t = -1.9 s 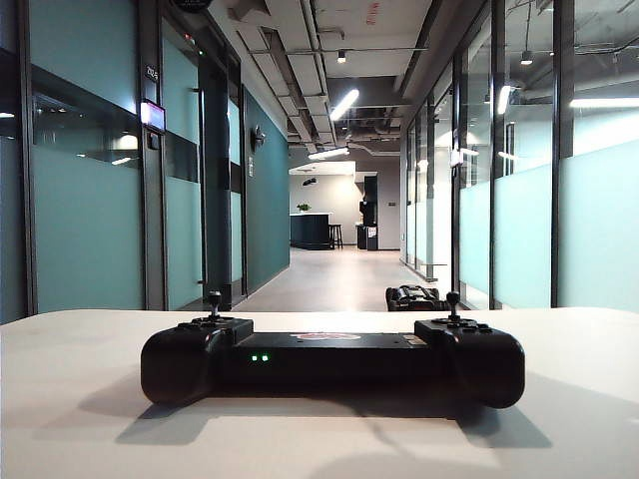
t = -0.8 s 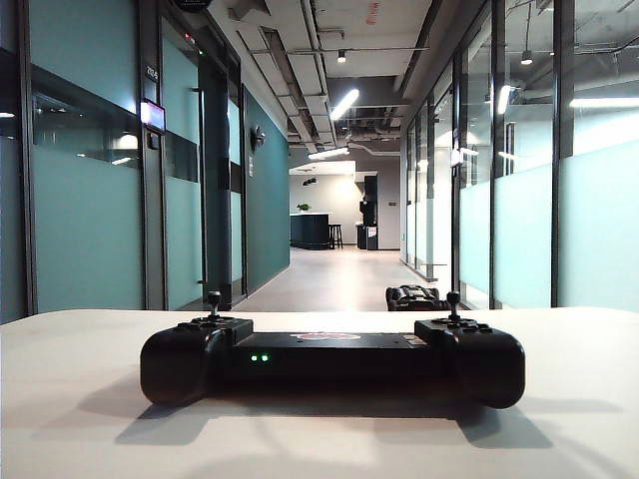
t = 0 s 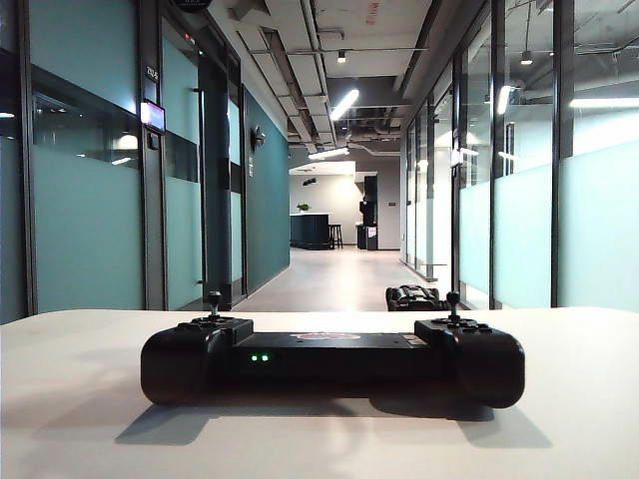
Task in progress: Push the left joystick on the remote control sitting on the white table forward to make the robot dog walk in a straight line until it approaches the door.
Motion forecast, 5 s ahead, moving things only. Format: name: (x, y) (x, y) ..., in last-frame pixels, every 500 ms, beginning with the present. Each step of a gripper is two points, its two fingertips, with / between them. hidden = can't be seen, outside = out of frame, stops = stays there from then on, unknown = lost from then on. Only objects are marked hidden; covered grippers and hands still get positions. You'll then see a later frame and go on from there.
black remote control: (332, 361) (332, 361) (332, 361) (332, 361) (332, 361) (332, 361) (332, 361) (332, 361) (333, 360) (337, 357) (343, 351)
robot's left gripper: (1, 22)/(1, 22) (76, 44)/(76, 44) (117, 60)/(117, 60) (118, 60)/(118, 60) (118, 60)/(118, 60) (118, 60)/(118, 60) (118, 60)/(118, 60) (119, 63)/(119, 63) (119, 63)/(119, 63) (119, 63)/(119, 63) (136, 76)/(136, 76)
robot's right gripper: outside (617, 48)/(618, 48) (547, 141)/(548, 141) (455, 189)/(563, 229) (448, 264)/(561, 293) (436, 325)/(550, 350) (424, 353)/(536, 375) (421, 358)/(527, 368) (423, 367)/(530, 377) (451, 372)/(508, 377) (444, 366)/(503, 374)

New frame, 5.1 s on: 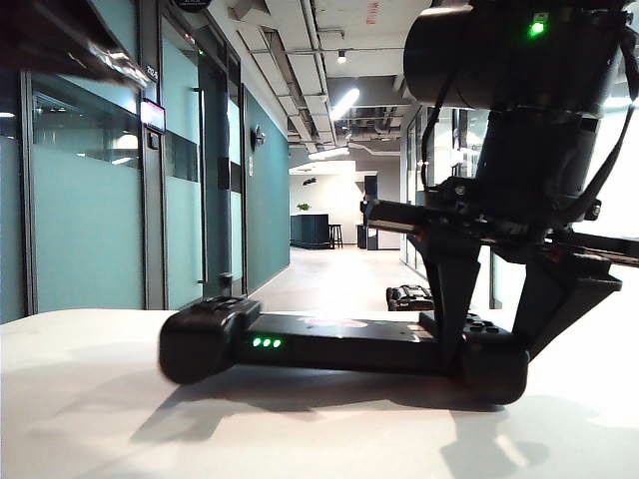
black robot dog: (415, 301) (415, 301) (415, 301) (415, 301) (415, 301) (414, 298) (408, 288) (401, 279) (396, 270) (392, 263) (390, 262)
robot's left gripper: (146, 86)/(146, 86) (198, 158)/(198, 158) (253, 256)/(253, 256) (252, 290)/(252, 290) (256, 302)/(256, 302) (261, 310)/(261, 310) (262, 310)/(262, 310) (262, 310)/(262, 310) (262, 310)/(262, 310) (253, 269)/(253, 269) (191, 93)/(191, 93)

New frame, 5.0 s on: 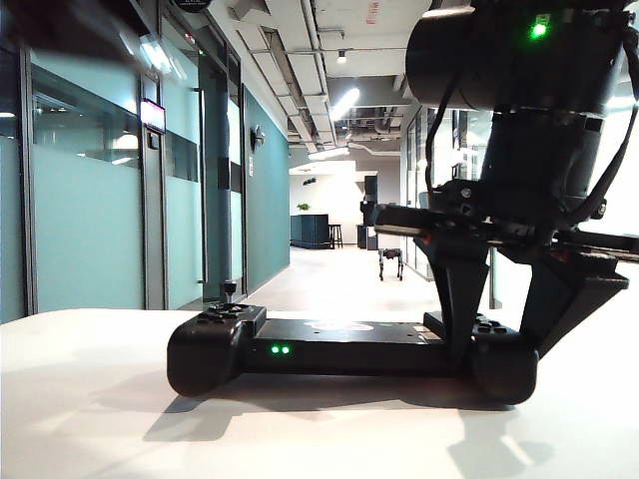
robot's left gripper: (180, 73)/(180, 73) outside outside outside outside (15, 49)/(15, 49) (6, 20)/(6, 20) outside outside outside outside
robot's right gripper: (454, 367)/(513, 375) (434, 360)/(519, 372) (440, 266)/(521, 275) (528, 126)/(529, 126) (543, 88)/(544, 88) (548, 84)/(548, 84) stops

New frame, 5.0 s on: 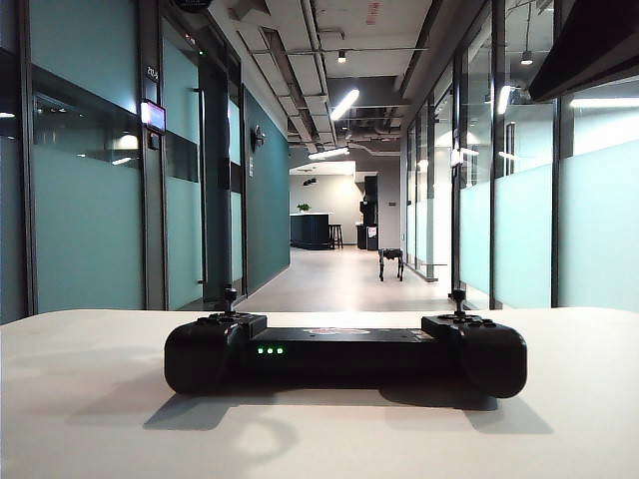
robot's right gripper: (547, 84)/(548, 84) (547, 84)/(548, 84) (591, 96)/(592, 96) outside outside outside outside outside stops

